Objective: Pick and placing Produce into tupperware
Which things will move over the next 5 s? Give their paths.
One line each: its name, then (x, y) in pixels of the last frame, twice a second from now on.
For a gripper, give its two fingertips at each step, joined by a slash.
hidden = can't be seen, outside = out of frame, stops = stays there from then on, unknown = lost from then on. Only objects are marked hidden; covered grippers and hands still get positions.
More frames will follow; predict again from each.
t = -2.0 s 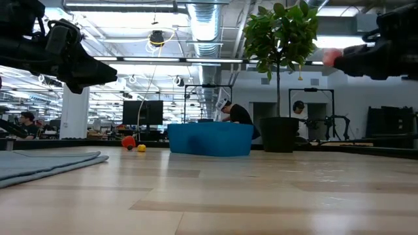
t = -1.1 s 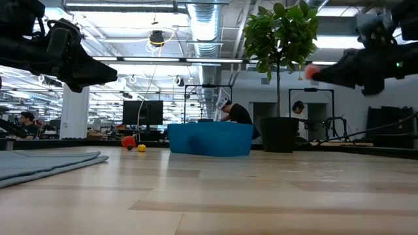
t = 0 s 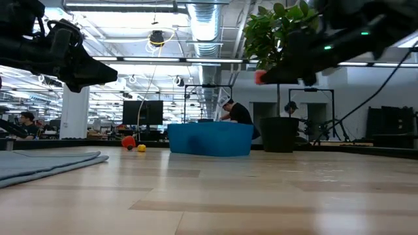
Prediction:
orange-red toy fruit: (261, 78) (220, 104) (212, 115) hidden hidden hidden hidden hidden hidden hidden hidden
robot's left gripper: (116, 80)/(117, 76) (116, 80)/(117, 76) (116, 80)/(117, 76) (116, 80)/(117, 76) (117, 67)/(115, 62) (116, 65)/(112, 59) (115, 63)/(110, 57) (112, 66)/(106, 60) (105, 68)/(97, 62) (84, 79)/(68, 71) (3, 128)/outside
robot's right gripper: (264, 79)/(266, 81) (224, 104)/(227, 105) (216, 116)/(220, 117) (209, 114)/(219, 118) (201, 70)/(205, 77) outside/(253, 5) outside (339, 7)/(318, 25) (340, 42)/(321, 57) (340, 49)/(321, 65) (340, 56)/(322, 72)

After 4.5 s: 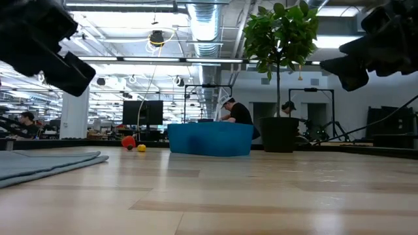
red toy fruit: hidden hidden hidden hidden hidden hidden (77, 34) (88, 24) (98, 11) (88, 10) (87, 5)
folded gray cloth: (38, 165) (38, 165) (38, 165) (39, 166) (42, 167) (44, 169) (84, 173) (100, 174) stops
robot's left gripper: (84, 79)/(68, 71) (3, 128)/outside outside outside outside outside (32, 110)/(12, 102) (112, 13)/(108, 6) (106, 21)/(106, 15) (94, 10)/(90, 2) (98, 10)/outside
robot's right gripper: (340, 49)/(321, 65) (340, 56)/(322, 72) (342, 66)/(324, 80) (342, 67)/(324, 82) (342, 66)/(324, 81) (342, 66)/(324, 82) (342, 67)/(324, 82) (342, 67)/(324, 82) (342, 68)/(325, 84) (340, 54)/(322, 70) (330, 65)/(317, 80)

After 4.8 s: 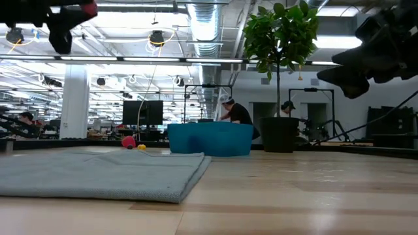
red toy fruit: (89, 8) (85, 2) (90, 15) (92, 11) (107, 24) (143, 49) (182, 71) hidden hidden hidden hidden
robot's left gripper: (97, 11)/(93, 1) (94, 7)/outside (97, 20)/(94, 20) outside (112, 27)/(111, 19) (146, 57)/(147, 50) (187, 69)/(189, 65) (198, 108)/(202, 105) (202, 114)/(208, 107) (182, 51)/(182, 38) (139, 71)/(147, 63)
robot's right gripper: (334, 62)/(319, 77) (329, 66)/(316, 81) (329, 66)/(316, 81) (328, 66)/(316, 81) (325, 68)/(315, 82) (325, 68)/(315, 82) (326, 69)/(315, 83) (326, 72)/(317, 87) (327, 73)/(317, 88) (323, 62)/(314, 78) (322, 63)/(313, 78)

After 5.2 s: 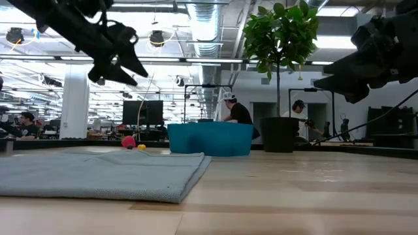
yellow toy corn: (142, 148) (142, 148) (142, 148) (142, 148) (141, 148) (129, 147) (130, 110) (133, 79) (135, 51) (133, 36) (142, 54)
robot's left gripper: (137, 83)/(147, 76) (138, 113)/(151, 106) (139, 130)/(155, 123) (134, 147)/(151, 145) (134, 149)/(143, 149) (131, 150)/(133, 150) (126, 112)/(127, 112) (131, 73)/(131, 74) (133, 53)/(133, 55) (130, 35)/(130, 38) (137, 50)/(138, 52)
robot's right gripper: (324, 70)/(315, 84) (317, 59)/(310, 71) (316, 60)/(310, 73) (317, 63)/(310, 75) (317, 64)/(310, 75) (317, 64)/(310, 75) (318, 69)/(311, 79) (318, 71)/(311, 82) (319, 74)/(312, 84) (319, 75)/(312, 85) (320, 79)/(312, 88)

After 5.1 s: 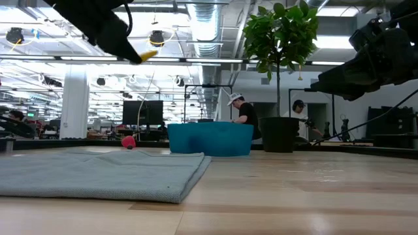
yellow toy corn: (144, 57) (161, 44) (174, 9) hidden (184, 40) (185, 67) (194, 101) hidden hidden hidden hidden
robot's left gripper: (139, 59)/(140, 60) (152, 60)/(152, 58) (171, 7)/(170, 3) outside (182, 47)/(182, 45) (179, 70)/(180, 69) (192, 100)/(193, 100) (195, 120)/(196, 120) (189, 119)/(196, 120) (197, 92)/(203, 90) (173, 66)/(178, 63)

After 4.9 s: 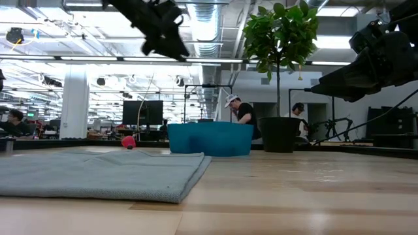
small dark berry: (129, 148) (129, 148) (129, 148) (129, 148) (129, 148) (129, 148) (129, 148) (129, 148) (134, 133) (146, 98) (145, 48)
robot's left gripper: (184, 60)/(189, 56) (147, 89)/(153, 89) (125, 116)/(132, 116) (128, 132)/(134, 133) (126, 134)/(132, 135) (125, 135)/(131, 136) (129, 140)/(135, 141) (127, 149)/(132, 150) (132, 145)/(134, 145) (145, 108)/(147, 107) (146, 51)/(146, 49)

